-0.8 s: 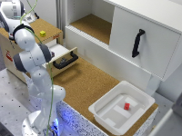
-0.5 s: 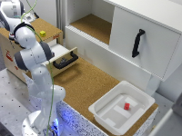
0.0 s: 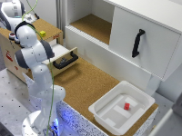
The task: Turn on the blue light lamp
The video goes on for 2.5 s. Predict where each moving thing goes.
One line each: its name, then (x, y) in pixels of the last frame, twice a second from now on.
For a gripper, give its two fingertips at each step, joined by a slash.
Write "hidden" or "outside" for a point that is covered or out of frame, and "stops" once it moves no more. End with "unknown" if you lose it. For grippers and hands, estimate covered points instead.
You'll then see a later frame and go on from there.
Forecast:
gripper: (15, 29)/(15, 29) (16, 31)/(16, 32) (17, 33)/(17, 33) (18, 31)/(18, 31) (19, 25)/(19, 25) (20, 22)/(15, 24)

